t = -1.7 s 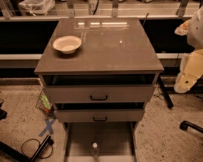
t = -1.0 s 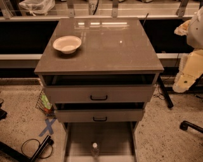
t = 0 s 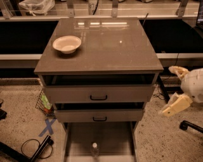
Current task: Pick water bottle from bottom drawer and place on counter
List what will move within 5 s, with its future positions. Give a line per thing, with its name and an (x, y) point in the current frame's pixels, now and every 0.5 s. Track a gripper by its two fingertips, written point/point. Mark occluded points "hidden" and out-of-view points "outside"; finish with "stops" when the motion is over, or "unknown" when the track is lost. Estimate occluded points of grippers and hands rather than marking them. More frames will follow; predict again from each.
robot gripper: (170, 68)/(161, 114) (168, 77)/(159, 122) (164, 87)/(154, 130) (157, 98)/(148, 138) (150, 109)/(140, 147) (147, 116)/(136, 152) (137, 122)/(127, 156) (125, 126)/(117, 158) (114, 131)/(107, 161) (104, 136)/(100, 161) (102, 137)/(98, 161)

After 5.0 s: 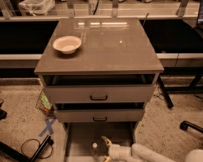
clear water bottle with white cap: (95, 150) (95, 150) (95, 150) (95, 150) (95, 149) (95, 147) (96, 142) (101, 130) (105, 118) (107, 109) (105, 99)
robot gripper: (102, 137)/(98, 161) (97, 136)/(95, 159) (93, 136)/(92, 157) (93, 137)/(92, 155) (93, 139)/(91, 153) (93, 138)/(91, 149) (95, 132)/(92, 142) (99, 118)/(96, 129) (104, 106)/(100, 118) (106, 96)/(102, 108) (104, 86)/(99, 98)

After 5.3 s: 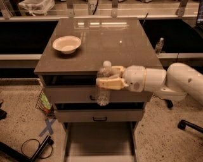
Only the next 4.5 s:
clear water bottle with white cap: (104, 84) (103, 59) (106, 44) (112, 34) (118, 25) (123, 31) (128, 37) (129, 37) stops
robot gripper: (104, 70)/(97, 82) (101, 44)/(94, 55) (104, 30)/(97, 40) (110, 21)/(103, 30) (116, 11)/(109, 20) (122, 18)/(115, 26) (128, 25)/(121, 32) (129, 26)/(122, 32) (129, 26)/(123, 32) (131, 26)/(123, 34)

